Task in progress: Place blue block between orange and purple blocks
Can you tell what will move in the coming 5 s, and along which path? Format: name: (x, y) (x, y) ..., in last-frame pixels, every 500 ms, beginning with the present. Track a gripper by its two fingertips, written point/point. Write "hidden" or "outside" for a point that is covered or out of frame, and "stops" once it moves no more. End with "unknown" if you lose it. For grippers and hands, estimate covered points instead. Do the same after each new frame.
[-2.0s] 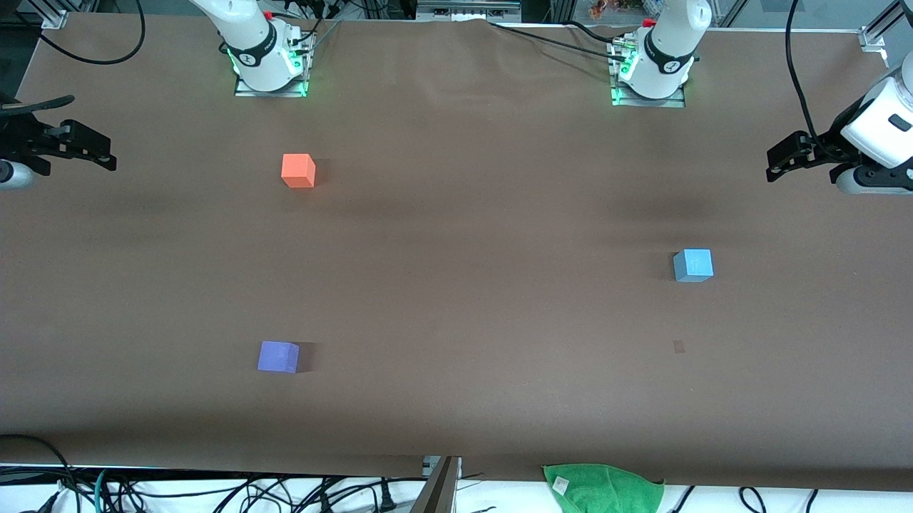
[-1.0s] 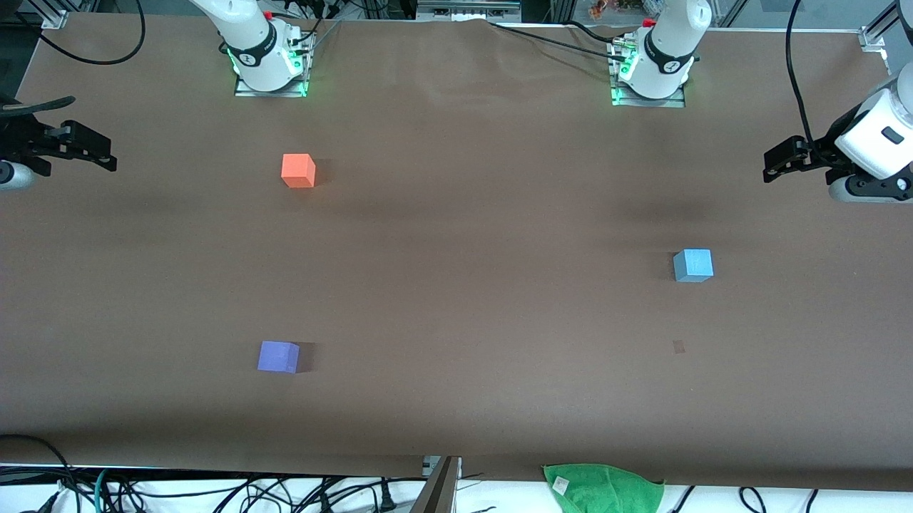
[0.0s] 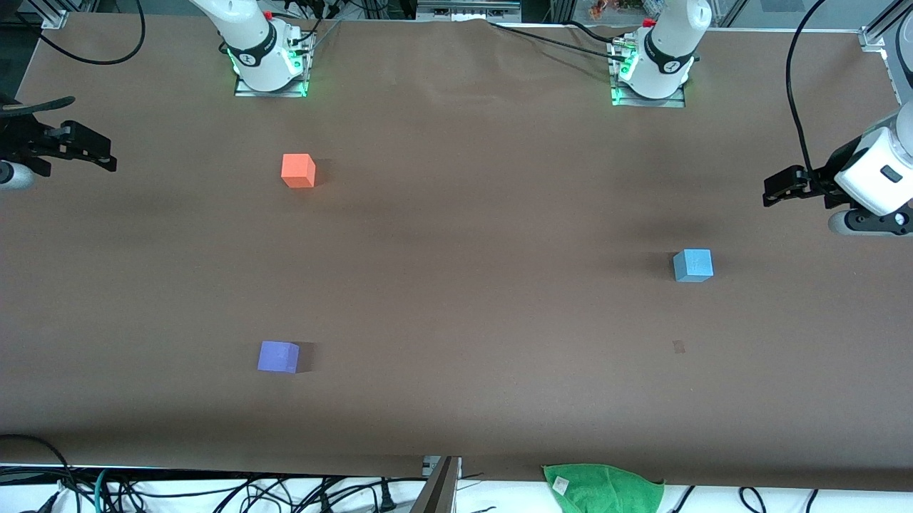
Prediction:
light blue block: (693, 265) (693, 265) (693, 265) (693, 265) (693, 265) (694, 266) (695, 269) (658, 248) hidden hidden hidden
robot's left gripper: (766, 200)/(823, 202) (774, 208)/(828, 208) (748, 239)/(796, 239) (697, 267)/(739, 269) (675, 268)/(713, 269) (671, 265)/(705, 267) (678, 270)/(700, 271) (656, 243)/(680, 246) (538, 221)/(562, 223) (470, 223)/(491, 226) (464, 222)/(498, 227)
robot's right gripper: (52, 170)/(112, 166) (52, 170)/(112, 166) (52, 170)/(112, 166) (52, 170)/(112, 166) (51, 170)/(112, 166) (51, 170)/(111, 166) (51, 170)/(111, 166) (51, 170)/(111, 166) (50, 171)/(111, 167) (52, 172)/(112, 168) (66, 182)/(124, 178)

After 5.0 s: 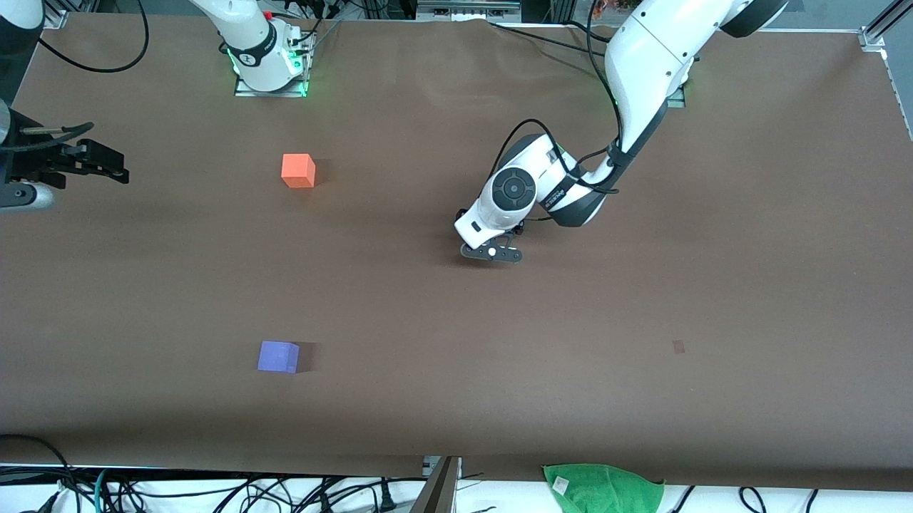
robot's left gripper: (465, 221)/(499, 226) (492, 208)/(534, 208) (581, 193)/(633, 183) (718, 211)/(773, 216) (766, 199)/(824, 209) (778, 190)/(834, 196) (770, 185)/(826, 191) (766, 182)/(822, 188) (765, 175)/(820, 181) stops
robot's right gripper: (67, 182)/(125, 178) (116, 195)/(171, 186) (187, 208)/(240, 199) (291, 215)/(340, 213) (374, 219)/(419, 222) (424, 219)/(465, 222) (443, 225)/(482, 226) (458, 226)/(497, 224) (462, 229)/(499, 228) stops

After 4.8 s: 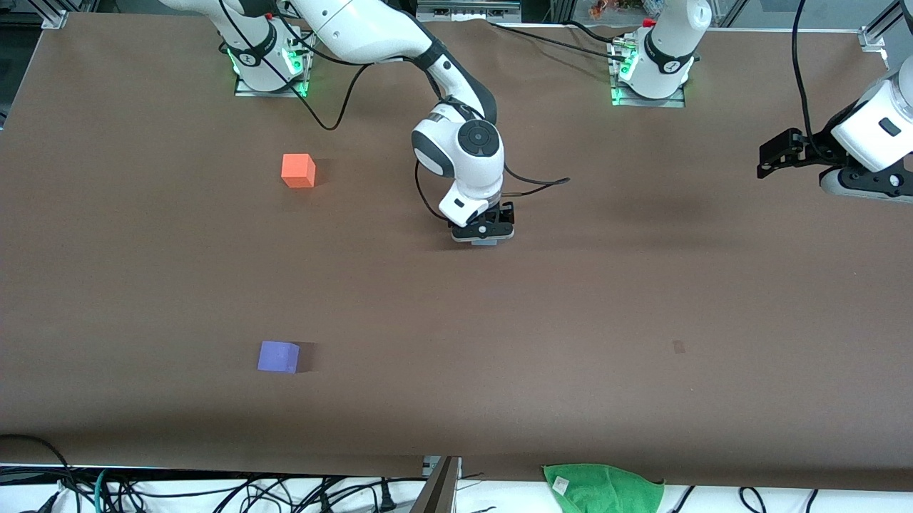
light blue block: (484, 228) (483, 232) (462, 236) (397, 245) (324, 250) (282, 248) (280, 250) (281, 252) (287, 252) stops
robot's right gripper: (463, 233)/(498, 231) (471, 236)/(494, 235) (458, 242)/(481, 241) (373, 251)/(398, 251) (299, 249)/(325, 251) (266, 251)/(289, 252) (264, 253)/(286, 254) (265, 255)/(287, 256) (274, 257)/(295, 257) (273, 258)/(301, 257) (267, 256)/(305, 254)

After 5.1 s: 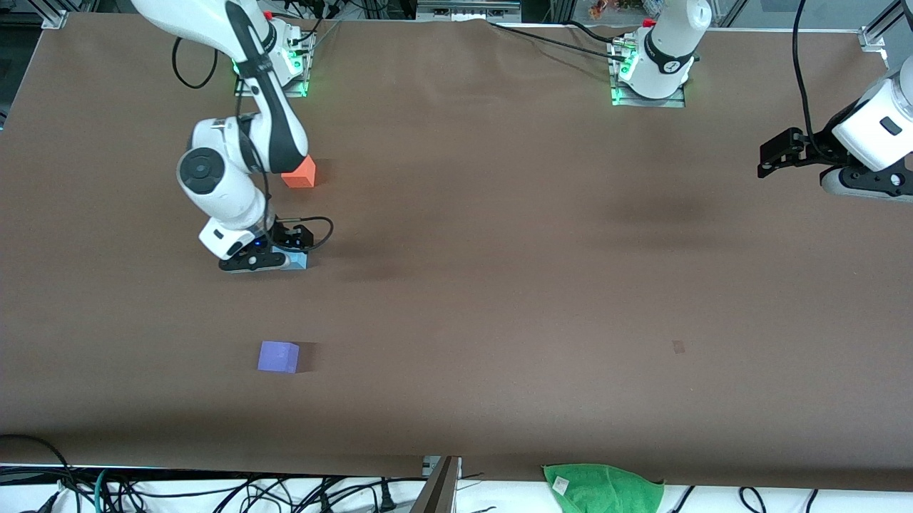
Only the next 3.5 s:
robot's right gripper: (264, 255)/(303, 252) (225, 240)/(268, 236) (183, 214)/(234, 207) (144, 179)/(201, 173) (103, 172)/(163, 166) (54, 145)/(117, 142) (67, 138)/(128, 134) (70, 143)/(131, 140)

